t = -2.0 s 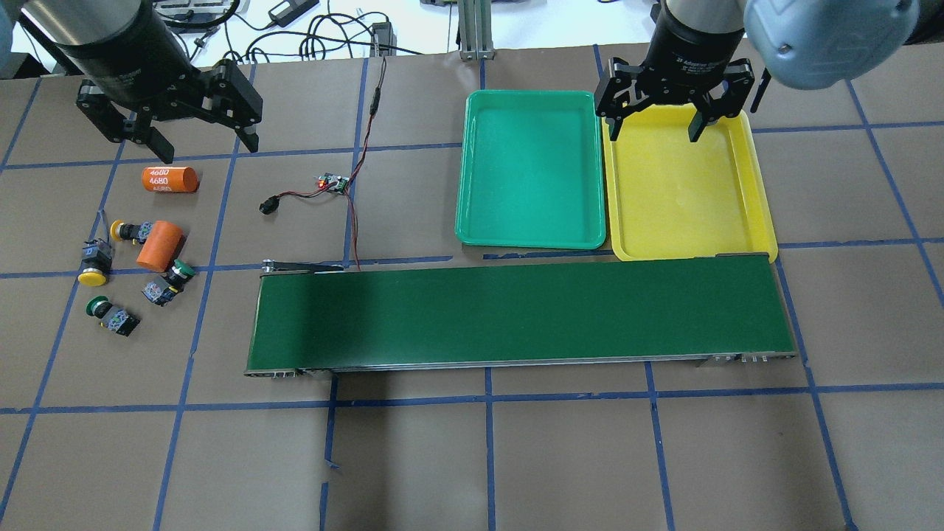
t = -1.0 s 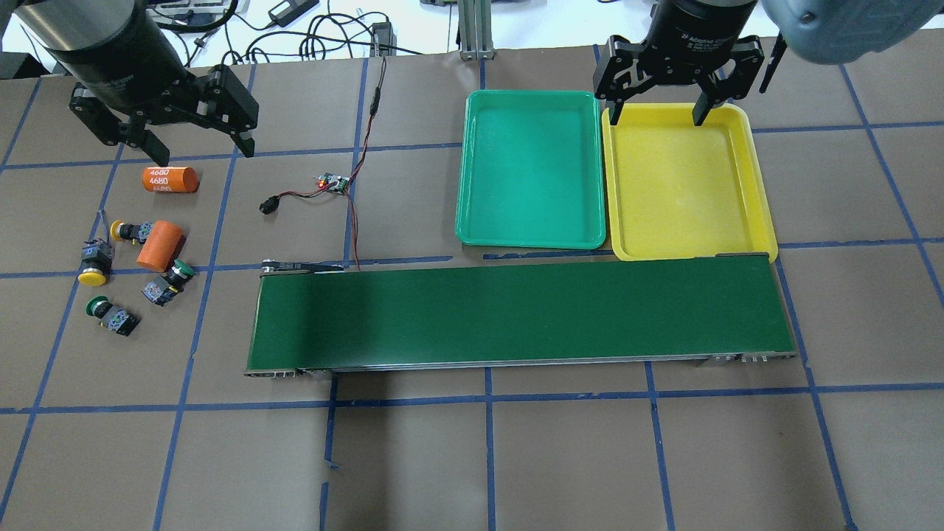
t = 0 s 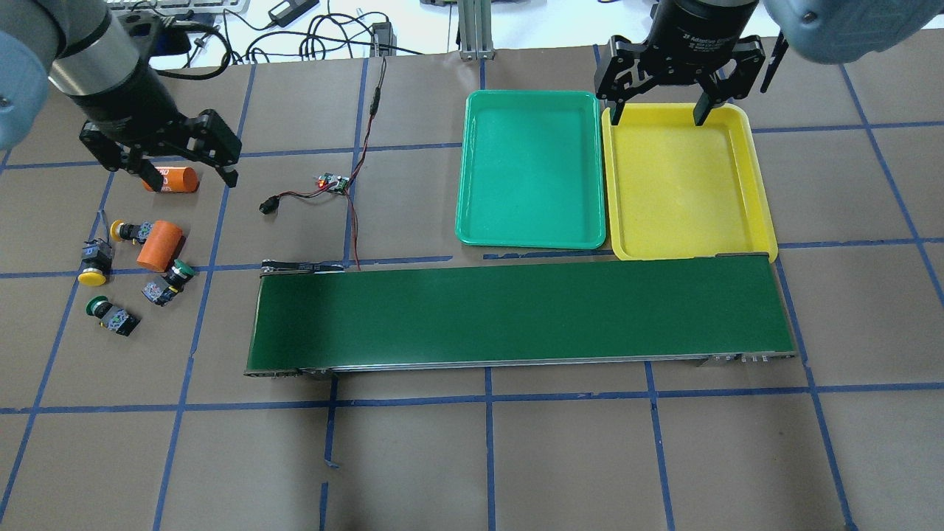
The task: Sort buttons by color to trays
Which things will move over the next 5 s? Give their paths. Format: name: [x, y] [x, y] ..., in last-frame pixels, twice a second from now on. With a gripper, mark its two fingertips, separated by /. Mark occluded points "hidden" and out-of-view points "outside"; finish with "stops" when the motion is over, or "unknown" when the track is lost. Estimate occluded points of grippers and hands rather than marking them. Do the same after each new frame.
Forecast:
plain orange cylinder: [159, 246] [159, 246] [159, 246] [159, 247] [170, 247] [203, 242] [236, 238] [261, 281] [292, 305] [313, 307] [322, 308]
robot's left gripper: [136, 193]/[197, 189] [137, 220]/[188, 217] [133, 234]/[179, 234] [141, 242]/[185, 242] [152, 243]/[180, 244] [147, 225]/[172, 226] [220, 214]/[244, 223] [268, 286]/[283, 307] [292, 296]/[301, 321] [281, 266]/[299, 314] [183, 239]/[212, 277]
robot's right gripper: [617, 120]/[693, 122] [618, 125]/[694, 126] [618, 128]/[694, 129] [618, 129]/[693, 130] [618, 129]/[694, 130] [617, 127]/[693, 128] [619, 127]/[694, 128] [621, 129]/[697, 131] [633, 133]/[711, 131] stops

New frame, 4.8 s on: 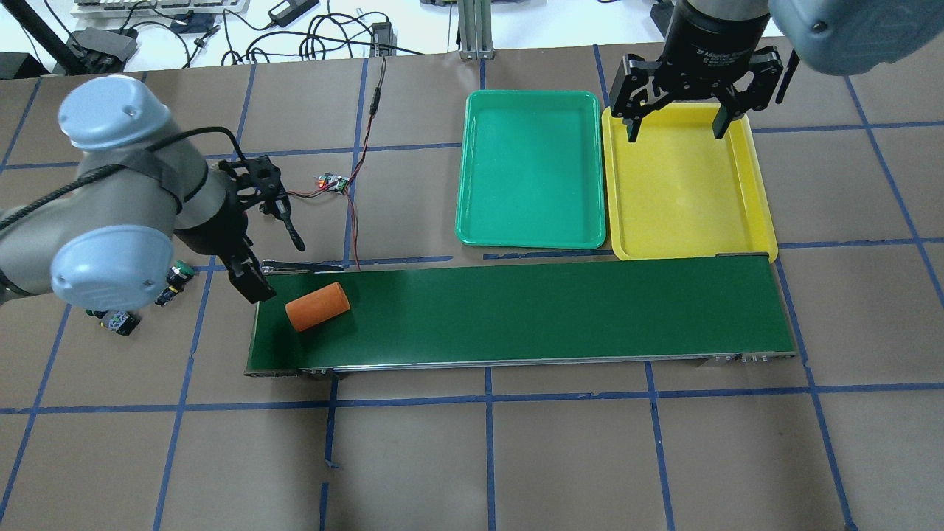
plain orange cylinder: [317, 307] [331, 309] [345, 312] [356, 312] [366, 311] [376, 311] [387, 310] [399, 310] [410, 310] [421, 310] [432, 309]
green push button: [168, 283] [168, 283] [168, 283] [166, 279] [166, 273] [215, 272] [288, 290] [310, 316] [320, 314] [330, 314] [341, 314]
robot's left gripper: [226, 243]/[251, 286] [132, 256]/[167, 282] [130, 281]/[164, 299] [148, 282]/[178, 298] [153, 277]/[169, 286] [219, 254]/[232, 270] [281, 294]/[289, 315] [292, 302]/[301, 331] [229, 264]/[249, 313] [104, 280]/[138, 313] [75, 290]/[116, 310]
robot's right gripper: [634, 136]/[713, 134] [635, 136]/[713, 134] [635, 137]/[713, 135] [636, 139]/[714, 138] [636, 146]/[713, 144] [636, 150]/[712, 149] [636, 151]/[713, 149] [636, 151]/[712, 149] [637, 150]/[714, 149] [645, 157]/[722, 156] [661, 172]/[737, 170]

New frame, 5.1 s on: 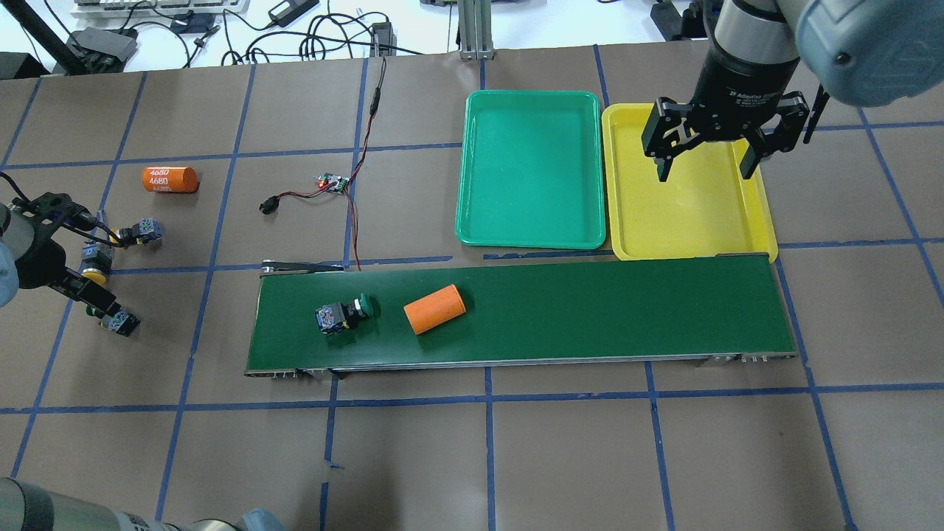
plain orange cylinder: [434, 308] [444, 308] [456, 308] [467, 307] [478, 307] [489, 306] [500, 306] [511, 305] [523, 305] [533, 305] [544, 304]
green push button: [344, 314] [353, 314] [364, 313] [375, 313] [387, 313] [398, 312] [409, 312] [420, 311] [431, 311] [442, 311] [452, 310]
green push button: [112, 316] [112, 316] [112, 316] [112, 311] [116, 285] [194, 292] [272, 299] [319, 304] [331, 307] [343, 307] [354, 307]
robot's left gripper: [74, 292]/[115, 310] [78, 304]/[118, 320] [89, 315]/[127, 330] [91, 314]/[128, 328] [108, 287]/[145, 297] [198, 260]/[242, 261] [272, 291]/[319, 285] [286, 312]/[341, 303] [260, 284]/[317, 273] [169, 236]/[221, 231] [79, 234]/[129, 232]
robot's right gripper: [664, 177]/[740, 176] [677, 221]/[753, 221] [675, 268]/[754, 269] [658, 284]/[734, 284] [650, 301]/[720, 300] [649, 306]/[715, 300] [650, 301]/[712, 285] [658, 302]/[717, 281] [659, 304]/[718, 282] [661, 311]/[715, 282] [673, 318]/[707, 272]

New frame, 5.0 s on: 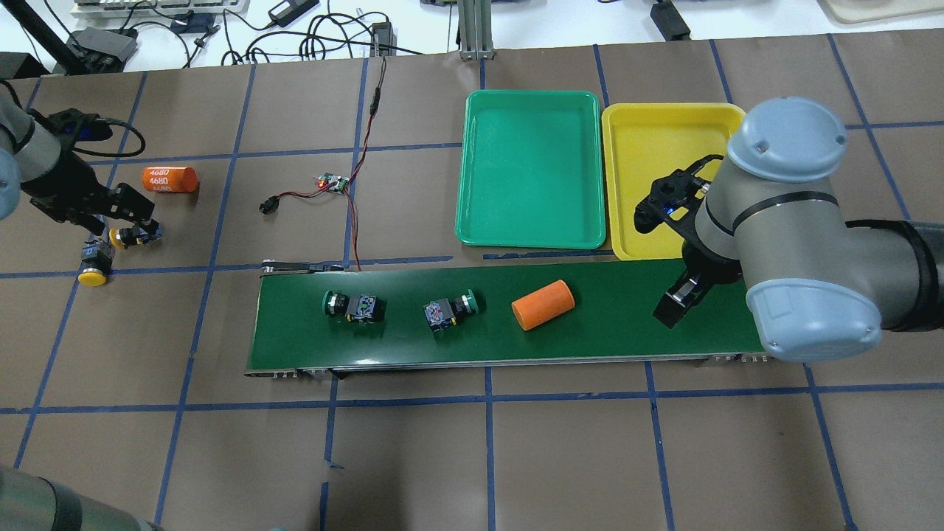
plain orange cylinder: [543, 304] [556, 304] [569, 303] [580, 302] [592, 302] [603, 302] [614, 302] [625, 302] [636, 301] [644, 301] [657, 299]
green push button: [451, 310] [465, 310] [476, 309] [488, 308] [500, 308] [511, 308] [521, 307] [532, 307] [543, 307] [550, 307] [564, 305]
green push button: [352, 307] [366, 307] [377, 306] [388, 305] [400, 305] [410, 305] [421, 304] [431, 304] [442, 304] [449, 302] [464, 302]
yellow push button: [94, 263] [94, 263] [94, 263] [89, 259] [116, 234] [194, 251] [273, 280] [315, 303] [326, 302] [334, 301] [349, 301]
robot's left gripper: [85, 233]/[134, 231] [56, 248]/[103, 245] [69, 257]/[113, 253] [86, 259]/[106, 258] [103, 234]/[120, 233] [198, 234]/[218, 234] [275, 274]/[295, 273] [307, 295]/[328, 295] [277, 279]/[332, 278] [167, 223]/[222, 221] [105, 208]/[156, 200]
robot's right gripper: [672, 318]/[708, 272] [687, 324]/[693, 266] [699, 325]/[679, 267] [698, 324]/[676, 267] [695, 325]/[678, 267] [690, 328]/[680, 271] [688, 332]/[677, 276] [688, 332]/[675, 276] [687, 322]/[677, 265] stops

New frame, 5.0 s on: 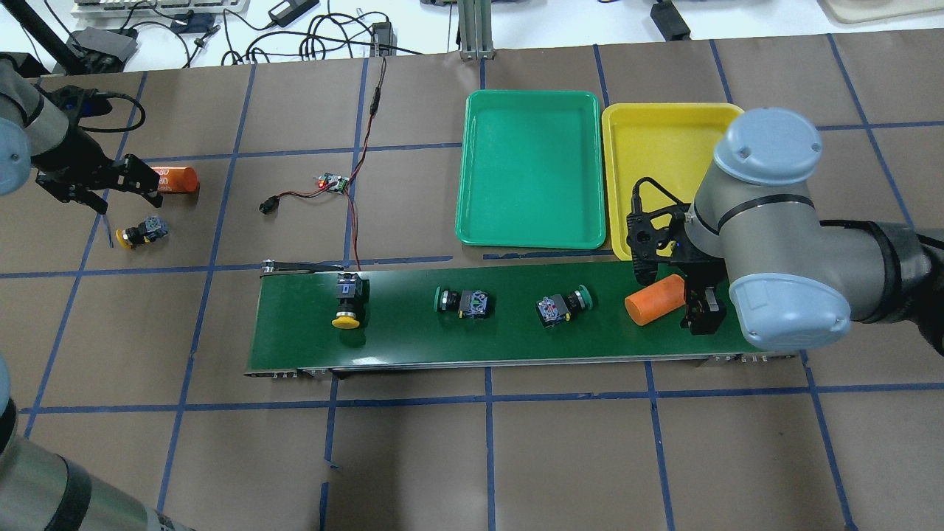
plain orange cylinder: [656, 299] [667, 298] [677, 298] hidden hidden hidden hidden [740, 293] [746, 285] [752, 277] [758, 269]
green push button: [563, 305] [575, 305] [585, 305] [598, 305] [611, 305] [612, 291] [610, 271] [602, 251] [587, 229] [572, 207] [562, 193]
green push button: [463, 302] [473, 302] [483, 301] [497, 301] [509, 301] [520, 300] [531, 300] [542, 299] [554, 299] [565, 298] [577, 297]
yellow push button: [348, 301] [358, 301] [368, 300] [382, 299] [393, 299] [404, 299] [416, 298] [427, 298] [439, 297] [450, 297] [462, 296]
yellow push button: [142, 232] [142, 232] [142, 232] [142, 232] [142, 232] [140, 230] [138, 228] [164, 238] [219, 259] [275, 281] [317, 298]
robot's left gripper: [108, 209]/[159, 202] [102, 214]/[150, 201] [96, 230]/[143, 215] [103, 231]/[148, 215] [114, 231]/[157, 215] [122, 240]/[165, 224] [125, 240]/[162, 227] [126, 227]/[165, 214] [216, 225]/[259, 215] [265, 285]/[311, 279] [297, 299]/[343, 296]
robot's right gripper: [685, 322]/[675, 266] [680, 326]/[669, 272] [672, 327]/[660, 274] [643, 321]/[630, 268] [634, 320]/[621, 268] [627, 310]/[617, 275] [622, 295]/[616, 273] [608, 232]/[602, 211] [586, 185]/[582, 164] [588, 195]/[582, 164] [612, 213]/[603, 167]

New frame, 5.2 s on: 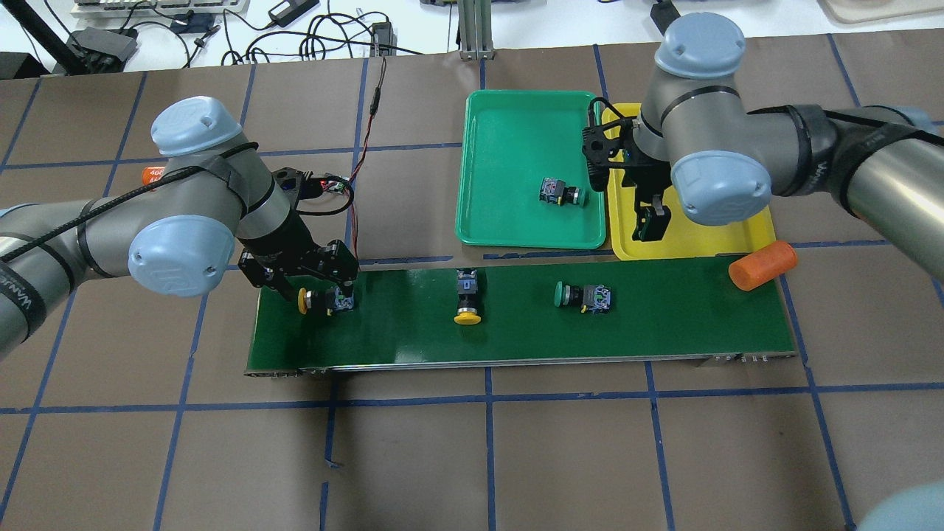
plain orange cylinder: [763, 265] hidden [823, 255] [818, 241] [816, 236] [816, 236] [816, 236] [816, 236] hidden [816, 236] [816, 236]
green push button: [583, 296] [595, 296] [608, 296] [619, 295] [631, 295] [644, 294] [655, 294] [655, 285] [632, 230] [590, 205] [575, 218]
yellow push button: [468, 296] [478, 296] [491, 295] [503, 295] [515, 295] [527, 294] [539, 294] [551, 293] [564, 292] [575, 292] [586, 292]
yellow push button: [326, 301] [337, 301] [350, 301] [361, 301] [373, 301] [385, 300] [396, 299] [408, 299] [421, 299] [430, 298] [441, 298]
robot's left gripper: [298, 297]/[347, 293] [254, 261]/[309, 259] [154, 196]/[205, 195] [128, 152]/[175, 154] [134, 161]/[178, 162] [145, 164]/[187, 160] [142, 168]/[185, 163] [139, 168]/[182, 164] [146, 175]/[189, 171] [153, 183]/[193, 179] [159, 171]/[201, 168]
robot's right gripper: [638, 237]/[629, 188] [681, 307]/[673, 253] [692, 327]/[684, 273] [692, 326]/[684, 272] [685, 327]/[677, 273] [681, 328]/[673, 275] [679, 327]/[672, 278] [677, 312]/[674, 288] [637, 245]/[633, 222] [591, 205]/[589, 183] [594, 221]/[590, 183]

